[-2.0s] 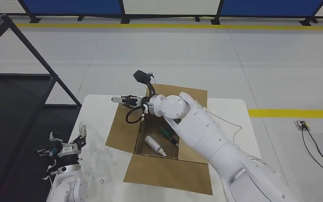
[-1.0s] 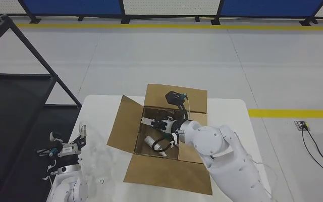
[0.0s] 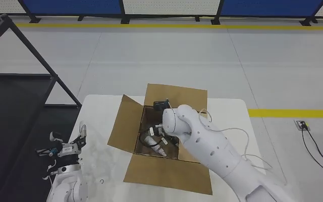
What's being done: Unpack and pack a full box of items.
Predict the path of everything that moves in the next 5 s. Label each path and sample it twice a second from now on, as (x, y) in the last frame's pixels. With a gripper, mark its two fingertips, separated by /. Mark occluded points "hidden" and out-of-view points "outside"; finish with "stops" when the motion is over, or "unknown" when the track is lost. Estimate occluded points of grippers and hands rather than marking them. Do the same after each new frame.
cardboard box: (172, 135) (172, 135) (174, 135) (181, 136) (189, 137) (197, 138) (201, 140) (201, 140) (200, 139) (198, 138) (187, 134)
green-handled ratchet wrench: (173, 140) (173, 140) (175, 141) (181, 142) (188, 144) (195, 146) (199, 147) (199, 147) (198, 146) (196, 145) (186, 140)
small white bottle: (155, 145) (155, 145) (158, 145) (163, 144) (170, 143) (176, 142) (181, 141) (182, 141) (180, 141) (178, 140) (168, 139)
robot's right gripper: (147, 133)/(176, 131) (151, 129)/(179, 129) (153, 125)/(182, 126) (161, 121)/(191, 122) (175, 121)/(206, 125) (191, 122)/(222, 129) (206, 126)/(237, 137) (223, 130)/(249, 147) (237, 144)/(255, 164) (228, 138)/(241, 155) (213, 123)/(227, 138)

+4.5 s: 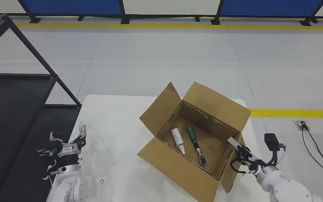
cardboard box: (198, 138) (187, 134) (175, 129) (168, 126) stops
green-handled ratchet wrench: (196, 145) (186, 140) (176, 136) (170, 132) (171, 132) (173, 129) (176, 126) (179, 123) (182, 120) (184, 117) (187, 114)
small white bottle: (178, 140) (168, 139) (158, 137) (150, 136) stops
robot's right gripper: (228, 138)/(241, 155) (213, 123)/(227, 138) (198, 114)/(214, 125) (188, 106)/(206, 114) (155, 106)/(179, 105) (145, 122)/(169, 111) (152, 134)/(174, 117) (153, 136)/(175, 121) (160, 136)/(179, 123) (165, 135)/(176, 127) (166, 138)/(175, 131)

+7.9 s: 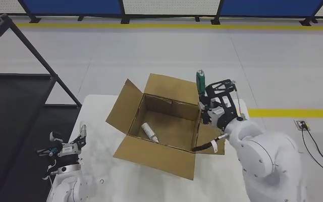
green-handled ratchet wrench: (203, 97) (238, 124) (237, 145) (236, 150) (237, 152) (236, 152) (236, 151) (236, 151) (236, 151) hidden hidden
robot's right gripper: (198, 103)/(200, 102) (241, 127)/(244, 127) (233, 149)/(235, 150) (234, 155)/(236, 155) (234, 154)/(238, 155) (235, 147)/(244, 148) (228, 113)/(253, 115) (186, 102)/(216, 93) (185, 103)/(215, 94) (152, 130)/(174, 109) (143, 136)/(165, 117)

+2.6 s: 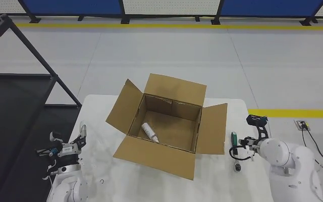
robot's right gripper: (237, 141)/(247, 143) (221, 108)/(250, 109) (185, 102)/(215, 93) (179, 109)/(207, 96) (148, 133)/(170, 113) (143, 136)/(165, 117) (143, 139)/(165, 124) (147, 149)/(164, 128) (148, 149)/(166, 128) (143, 147)/(163, 129) (145, 150)/(166, 132)

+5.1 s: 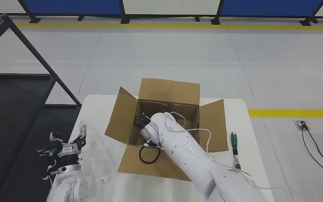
small white bottle: (149, 138) (151, 137) hidden hidden (153, 132) (153, 126) (152, 120) (146, 114) (147, 115) (162, 102) (221, 106)
robot's right gripper: (146, 149)/(167, 132) (146, 141)/(168, 126) (146, 145)/(166, 128) (152, 142)/(162, 134) (153, 138)/(159, 134) (158, 132)/(163, 128) (153, 127)/(158, 122) (147, 120)/(152, 115) (150, 124)/(155, 118) (156, 107)/(163, 102) (229, 109)/(238, 109)

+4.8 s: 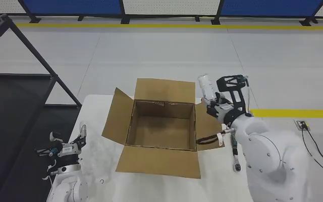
small white bottle: (207, 90) (240, 131) (227, 151) (227, 153) (225, 154) (220, 157) (216, 157) (212, 157) (208, 159) (205, 161) (202, 162)
robot's right gripper: (202, 99)/(210, 98) (235, 137)/(243, 139) (223, 158)/(230, 160) (223, 160)/(230, 161) (220, 159)/(233, 162) (226, 152)/(240, 156) (236, 123)/(257, 129) (213, 112)/(233, 113) (223, 119)/(225, 119) (201, 124)/(201, 124) (194, 125)/(194, 125)

